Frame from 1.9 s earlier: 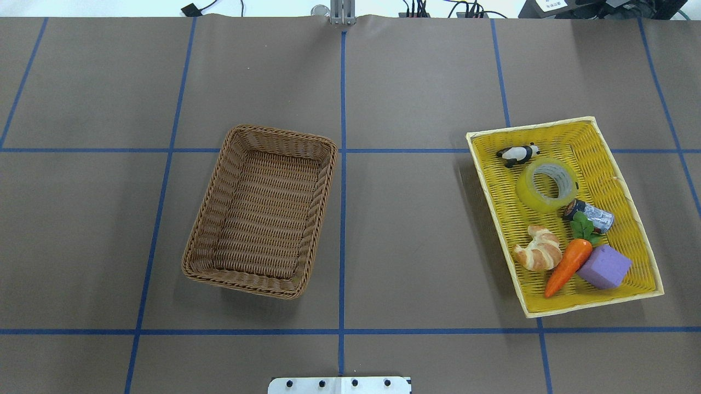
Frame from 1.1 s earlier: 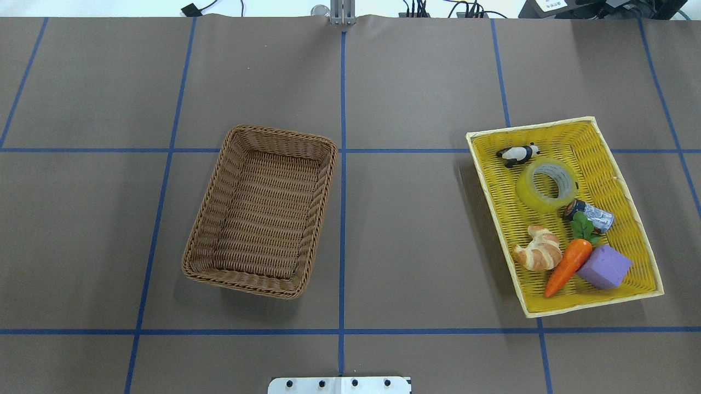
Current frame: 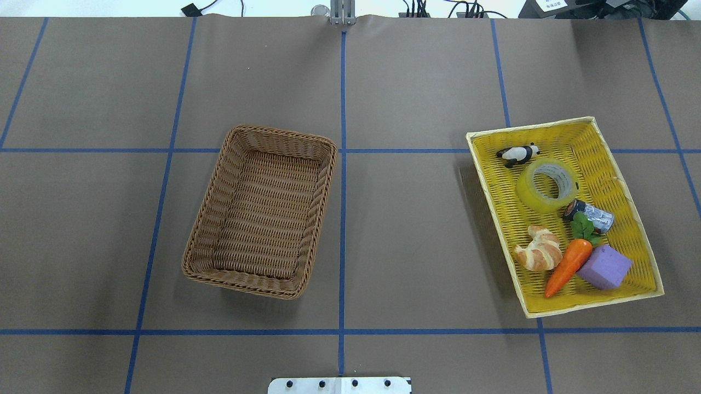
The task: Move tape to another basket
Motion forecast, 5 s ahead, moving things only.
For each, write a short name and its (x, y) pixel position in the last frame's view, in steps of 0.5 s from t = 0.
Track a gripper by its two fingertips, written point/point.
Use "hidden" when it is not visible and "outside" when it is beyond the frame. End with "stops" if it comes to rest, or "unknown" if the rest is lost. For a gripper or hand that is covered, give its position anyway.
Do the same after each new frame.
robot's right gripper: (685, 100)/outside (593, 136)/(625, 119) (565, 168)/(596, 152) (554, 186)/(584, 171) (552, 186)/(581, 171) (556, 177)/(566, 172) (582, 138)/(582, 138) (569, 148)/(576, 145) (542, 178)/(563, 165) (548, 181)/(569, 168) (555, 177)/(567, 170)

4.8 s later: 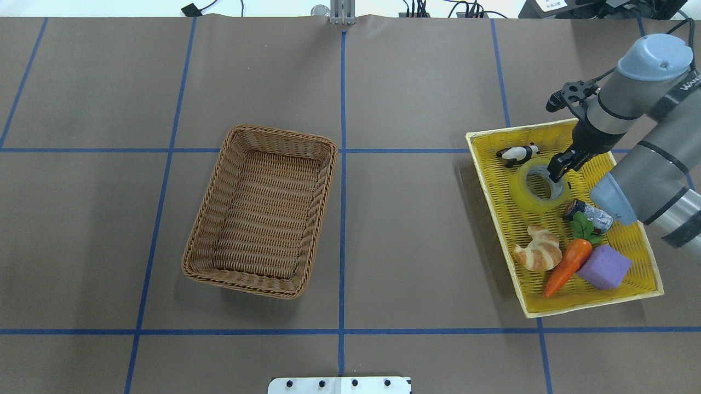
yellow tape roll: (539, 186) (537, 175) (533, 162) (495, 136) (438, 124) (390, 130) (366, 148) (343, 167) (324, 182) (298, 182) (294, 182)
robot's left gripper: outside outside outside outside outside outside/(9, 58) (71, 80)/(71, 36) (167, 114)/(170, 65) (226, 126)/(213, 65) (254, 151)/(236, 90) (267, 165)/(251, 104)
robot's right gripper: (552, 179)/(571, 168) (556, 172)/(562, 168) (553, 155)/(559, 152) (518, 128)/(525, 126) (456, 127)/(463, 127) (411, 139)/(417, 142) (385, 162)/(389, 166) (366, 180)/(370, 184) (346, 196)/(350, 200) (325, 196)/(329, 201) (320, 196)/(324, 201)

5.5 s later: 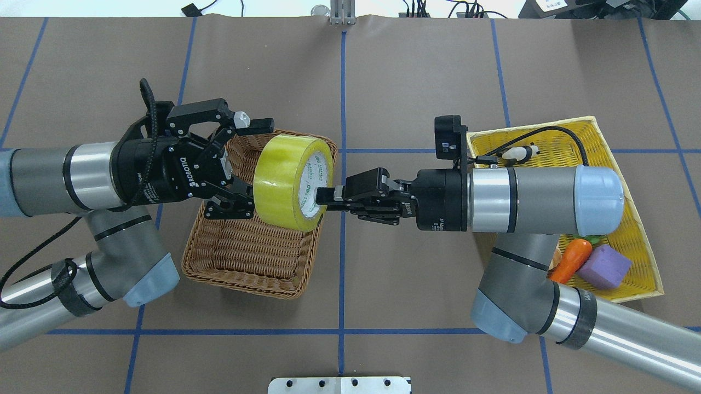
yellow tape roll: (294, 183) (294, 185) (296, 190) (293, 199) (291, 198) (283, 196) (268, 193) (253, 195) (265, 196) stops
robot's left gripper: (289, 185)/(277, 127) (300, 191)/(288, 135) (307, 175)/(302, 150) (306, 174)/(303, 159) (304, 175)/(301, 161) (306, 172)/(308, 162) (286, 179)/(294, 172) (273, 186)/(283, 182) (284, 190)/(293, 187) (266, 186)/(292, 181) (187, 168)/(228, 164)
robot's right gripper: (320, 197)/(324, 202) (320, 199)/(324, 204) (321, 202)/(325, 207) (319, 195)/(334, 216) (353, 180)/(370, 205) (443, 104)/(464, 127) (530, 57)/(557, 71) (588, 55)/(621, 55) (613, 74)/(649, 66) (620, 78)/(657, 72) (647, 84)/(686, 76)

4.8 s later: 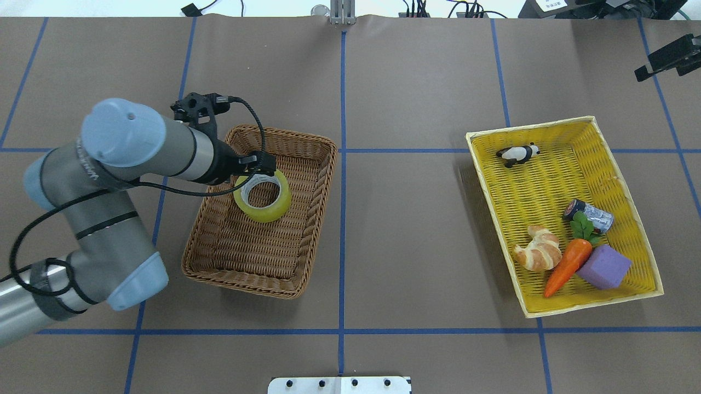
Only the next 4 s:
robot's left gripper: (232, 177)/(272, 171) (78, 159)/(123, 161) outside outside outside outside outside outside outside
robot's right gripper: (637, 77)/(674, 71) (664, 104)/outside outside outside outside outside outside stops

